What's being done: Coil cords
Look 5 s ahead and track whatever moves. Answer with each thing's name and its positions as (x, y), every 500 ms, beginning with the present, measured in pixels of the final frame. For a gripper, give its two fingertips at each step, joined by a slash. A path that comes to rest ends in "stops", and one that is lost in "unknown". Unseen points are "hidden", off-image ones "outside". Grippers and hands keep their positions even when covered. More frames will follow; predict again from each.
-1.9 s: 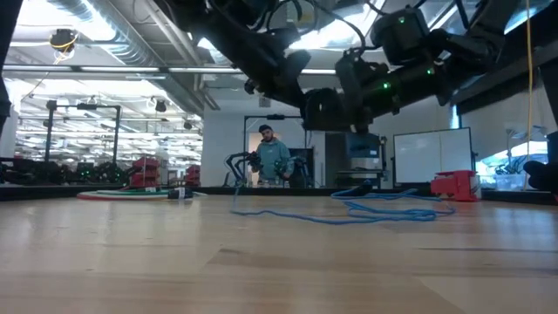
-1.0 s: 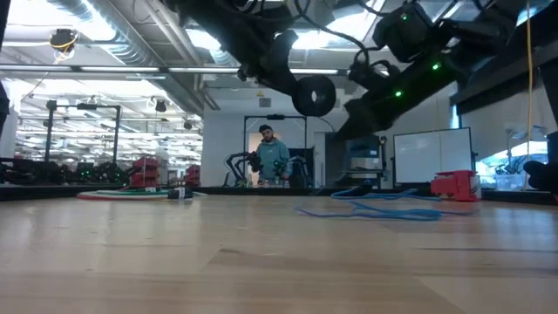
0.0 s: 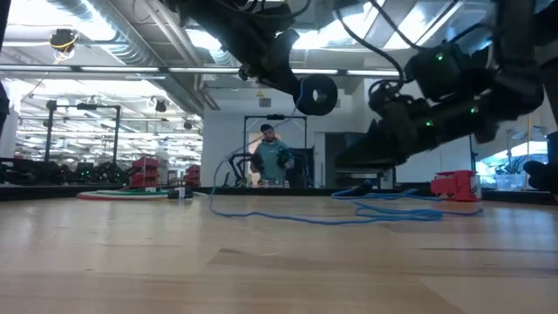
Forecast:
black spool: (316, 95) (316, 95) (316, 95) (318, 88) (322, 77) (325, 65) (325, 76) (323, 102) (324, 111) (330, 100) (334, 94)
blue cord: (347, 206) (347, 206) (347, 206) (349, 206) (352, 206) (355, 206) (360, 205) (368, 203) stops
robot's left gripper: (300, 93)/(300, 93) (300, 93)/(300, 93) (300, 93)/(300, 93) (301, 92)/(301, 92) (299, 76)/(299, 76) (310, 59)/(310, 59) (291, 61)/(291, 61) (291, 104)/(291, 104) (309, 106)/(309, 106) (314, 101)/(314, 101) (328, 83)/(328, 83)
robot's right gripper: (334, 160)/(335, 164) (280, 134)/(278, 142) (264, 133)/(266, 140) (264, 132)/(264, 133) (304, 178)/(304, 178) (281, 153)/(281, 153) (330, 160)/(330, 160) (354, 101)/(354, 101) (325, 78)/(325, 78) (308, 104)/(308, 105) (313, 118)/(318, 122)

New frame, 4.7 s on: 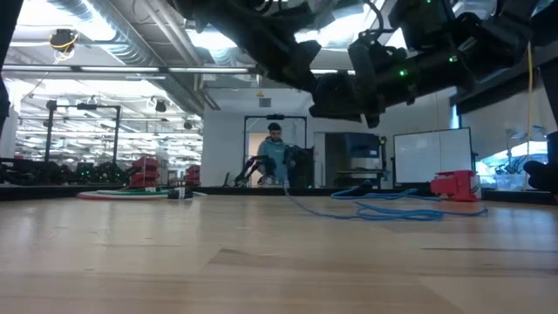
black spool: (333, 95) (335, 94) (337, 92) (339, 91) (342, 75) (342, 65) (332, 79) (322, 93) (315, 103) (321, 96) (332, 90)
blue cord: (370, 204) (371, 204) (372, 204) (373, 204) (372, 203) (373, 202) (383, 201) (394, 200) (405, 198) (410, 195) (402, 199)
robot's left gripper: (319, 92)/(319, 92) (326, 88)/(326, 88) (327, 86)/(327, 86) (327, 86)/(327, 86) (327, 86)/(327, 86) (325, 62)/(325, 62) (310, 81)/(310, 81) (291, 99)/(291, 99) (299, 105)/(299, 105) (307, 99)/(307, 99) (318, 98)/(318, 98)
robot's right gripper: (310, 112)/(311, 113) (322, 132)/(325, 135) (298, 132)/(302, 136) (285, 127)/(288, 133) (282, 146)/(283, 146) (309, 159)/(310, 159) (350, 135)/(350, 135) (342, 93)/(342, 94) (324, 84)/(324, 84) (318, 65)/(318, 65) (308, 82)/(309, 83)

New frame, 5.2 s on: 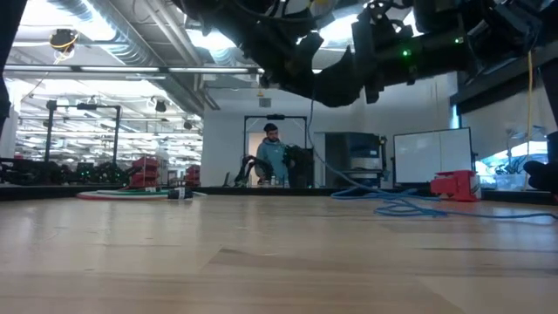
black spool: (336, 85) (338, 72) (338, 74) (338, 73) (337, 72) (337, 72) (338, 71) (339, 70) (339, 70) (339, 71) (340, 55)
blue cord: (399, 199) (398, 201) (397, 201) (394, 200) (392, 200) (392, 200) (395, 193) (395, 187) stops
robot's left gripper: (325, 95)/(325, 95) (325, 88)/(325, 88) (323, 90)/(323, 90) (322, 88)/(322, 88) (321, 88)/(321, 88) (321, 88)/(321, 88) (322, 88)/(322, 88) (323, 86)/(323, 86) (323, 87)/(323, 87) (323, 87)/(323, 87) (326, 80)/(326, 80)
robot's right gripper: (309, 87)/(310, 87) (320, 122)/(322, 122) (366, 136)/(368, 132) (406, 156)/(397, 158) (427, 176)/(409, 176) (398, 213)/(383, 206) (381, 163)/(380, 163) (365, 114)/(364, 113) (352, 145)/(350, 142) (433, 140)/(419, 136) (380, 113)/(374, 112)

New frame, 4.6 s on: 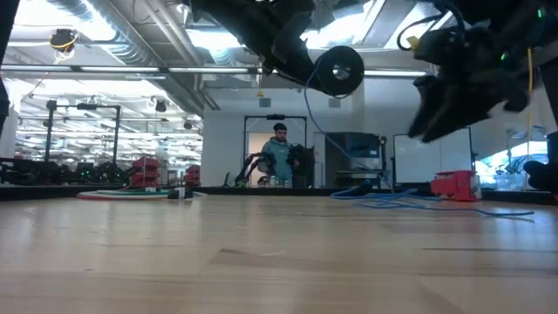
black spool: (339, 71) (340, 52) (339, 46) (336, 55) (336, 55) (335, 56) (336, 63) (337, 69) (337, 69) (337, 70) (330, 53)
blue cord: (391, 190) (392, 188) (391, 187) (390, 187) (390, 187) (389, 187) (388, 188) (388, 188) (388, 188) (387, 190) (378, 190)
robot's left gripper: (323, 86)/(323, 86) (328, 77)/(328, 77) (321, 69)/(321, 69) (318, 74)/(318, 74) (320, 70)/(320, 70) (320, 70)/(320, 70) (290, 68)/(294, 65) (298, 109)/(307, 106) (307, 109)/(315, 104) (320, 115)/(322, 114) (322, 129)/(322, 129)
robot's right gripper: (422, 142)/(410, 137) (378, 109)/(372, 108) (373, 50)/(372, 47) (357, 34)/(349, 40) (347, 45)/(344, 47) (345, 48)/(345, 48) (347, 52)/(347, 52) (351, 61)/(351, 61) (351, 60)/(351, 60) (351, 61)/(351, 61) (343, 47)/(343, 47)

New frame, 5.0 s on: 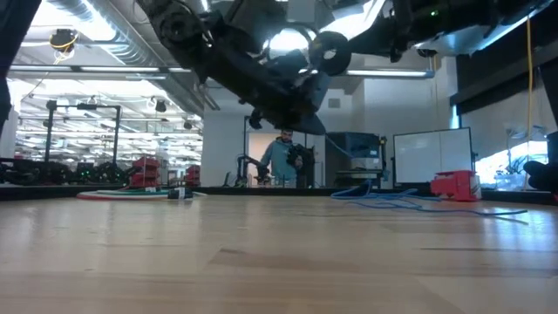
black spool: (330, 53) (324, 62) (318, 71) (316, 76) (318, 73) (319, 68) (321, 64) (323, 61) (328, 55) (331, 53) (335, 39)
blue cord: (378, 190) (375, 189) (371, 189) (364, 189) stops
robot's left gripper: (322, 129)/(322, 129) (333, 114)/(333, 114) (305, 137)/(306, 137) (284, 101)/(289, 100) (286, 43)/(291, 38) (302, 72)/(306, 70) (306, 68)/(306, 68) (301, 69)/(301, 69) (313, 51)/(313, 51) (313, 51)/(313, 51) (317, 40)/(317, 40)
robot's right gripper: (343, 47)/(343, 47) (323, 53)/(323, 53) (327, 63)/(327, 63) (328, 66)/(328, 66) (328, 57)/(328, 57) (330, 60)/(330, 60) (330, 59)/(329, 60) (368, 56)/(364, 60) (351, 84)/(350, 87) (336, 101)/(335, 102) (330, 85)/(330, 86)

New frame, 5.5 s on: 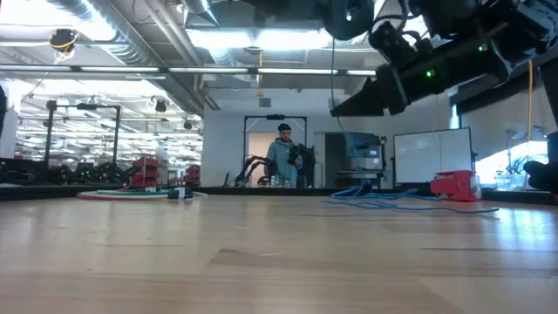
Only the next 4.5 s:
black spool: (348, 16) (318, 56) (322, 62) (325, 69) (327, 68) (328, 63) (329, 57) stops
blue cord: (369, 185) (388, 178) (376, 177) (364, 176) (356, 180) (356, 183) (361, 182) (364, 181) stops
robot's left gripper: (329, 12)/(329, 12) (300, 51)/(300, 51) (300, 87)/(300, 87) (304, 83)/(304, 83) (308, 78)/(308, 78) (313, 71)/(313, 71) (312, 65)/(312, 65) stops
robot's right gripper: (331, 113)/(331, 113) (368, 106)/(368, 106) (357, 65)/(357, 65) (333, 34)/(333, 34) (300, 60)/(300, 60) (317, 98)/(317, 98) (331, 99)/(335, 97) (366, 124)/(366, 123) (353, 153)/(354, 149) (364, 140)/(364, 139)

